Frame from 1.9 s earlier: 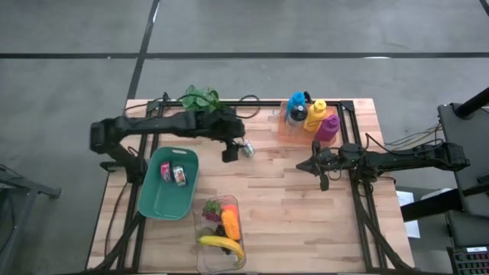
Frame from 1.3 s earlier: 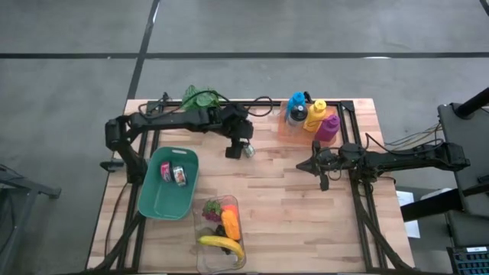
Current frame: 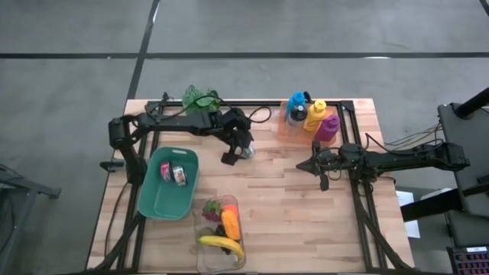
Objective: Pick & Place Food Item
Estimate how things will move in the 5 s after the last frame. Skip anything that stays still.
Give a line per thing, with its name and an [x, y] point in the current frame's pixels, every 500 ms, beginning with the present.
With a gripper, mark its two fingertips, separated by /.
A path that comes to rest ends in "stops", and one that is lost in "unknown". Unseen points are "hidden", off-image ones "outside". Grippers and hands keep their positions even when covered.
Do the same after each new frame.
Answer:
small silver food can: [247, 150] [247, 149] [247, 149] [246, 148] [246, 147] [239, 147] [230, 148] [206, 160] [182, 171] [175, 183] [176, 192]
robot's left gripper: [253, 140]/[245, 158] [251, 143]/[245, 159] [249, 145]/[243, 159] [247, 148]/[245, 154] [248, 146]/[246, 152] [247, 139]/[246, 146] [232, 145]/[233, 153] [207, 154]/[211, 160] [181, 158]/[187, 162] [174, 175]/[181, 175] [174, 186]/[181, 185]

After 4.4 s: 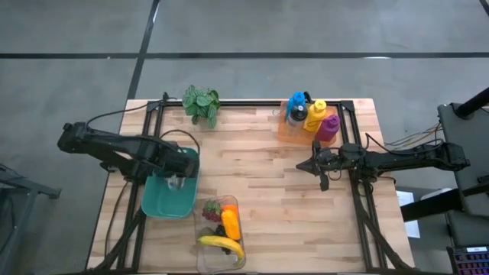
small silver food can: [175, 181] [176, 192] [176, 192] [177, 188] stops
robot's left gripper: [175, 171]/[182, 171] [173, 185]/[180, 184] [173, 186]/[180, 185] [171, 188]/[183, 186] [172, 188]/[184, 186] [175, 172]/[188, 171] [203, 140]/[213, 145] [225, 122]/[232, 127] [245, 119]/[249, 126] [252, 124]/[253, 128] [249, 125]/[249, 125]

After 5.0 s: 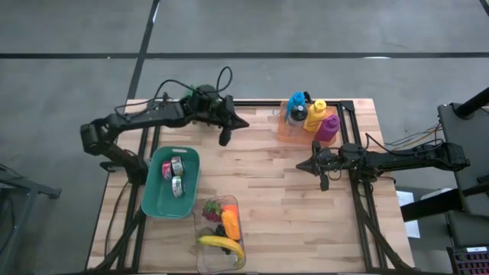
robot's left gripper: [249, 125]/[249, 125] [217, 112]/[217, 112] [189, 109]/[189, 109] [184, 116]/[184, 116] [181, 123]/[181, 123] [183, 125]/[183, 125] stops
robot's right gripper: [296, 167]/[296, 167] [296, 167]/[296, 167] [296, 167]/[296, 167] [296, 167]/[296, 167] [296, 167]/[296, 166] [296, 167]/[296, 167] [296, 167]/[296, 167] [296, 165]/[296, 165] [299, 174]/[299, 174] [314, 179]/[314, 179] [316, 170]/[315, 170]

